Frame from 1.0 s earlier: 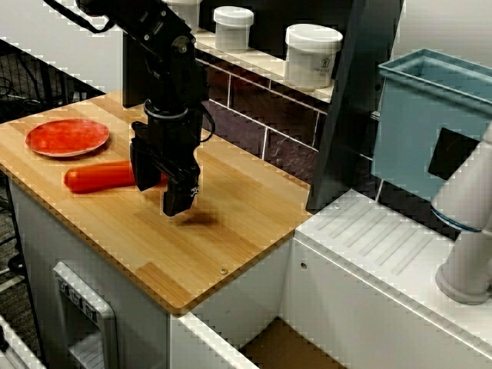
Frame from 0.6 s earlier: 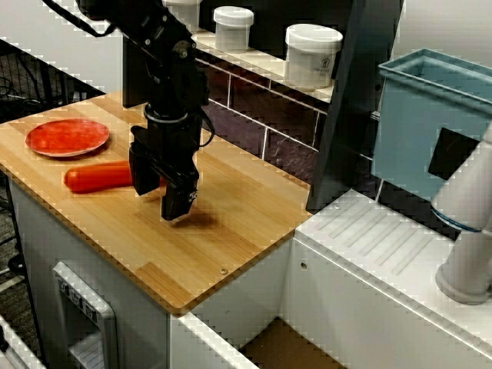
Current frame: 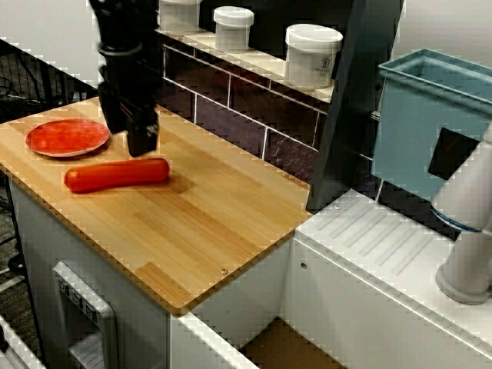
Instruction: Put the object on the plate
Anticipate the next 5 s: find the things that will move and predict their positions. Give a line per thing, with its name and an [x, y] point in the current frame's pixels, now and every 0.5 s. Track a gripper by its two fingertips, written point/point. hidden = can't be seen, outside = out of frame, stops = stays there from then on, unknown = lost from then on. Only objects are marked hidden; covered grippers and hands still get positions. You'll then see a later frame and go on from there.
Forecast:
red toy sausage: [117, 175] [117, 175] [117, 175] [117, 175] [118, 178] [111, 142] [85, 103] [62, 109] [59, 123] [60, 131] [59, 134]
black robot gripper: [141, 154]/[118, 131] [118, 151]/[100, 130] [118, 163]/[102, 142] [130, 181]/[113, 160] [125, 194]/[114, 178] [117, 156]/[106, 142] [93, 117]/[81, 104] [70, 122]/[58, 109] [68, 135]/[55, 122] [75, 140]/[51, 123] [80, 134]/[55, 118]

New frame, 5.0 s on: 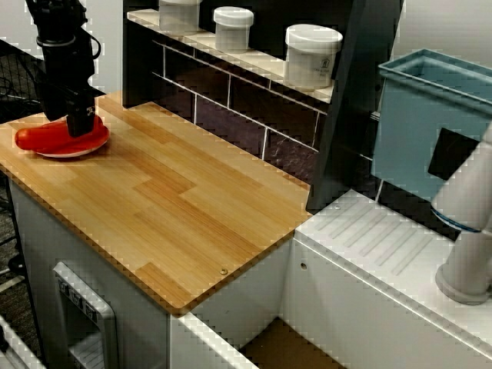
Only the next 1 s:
black robot gripper: [80, 134]/[55, 118] [94, 116]/[69, 100] [100, 118]/[76, 101]

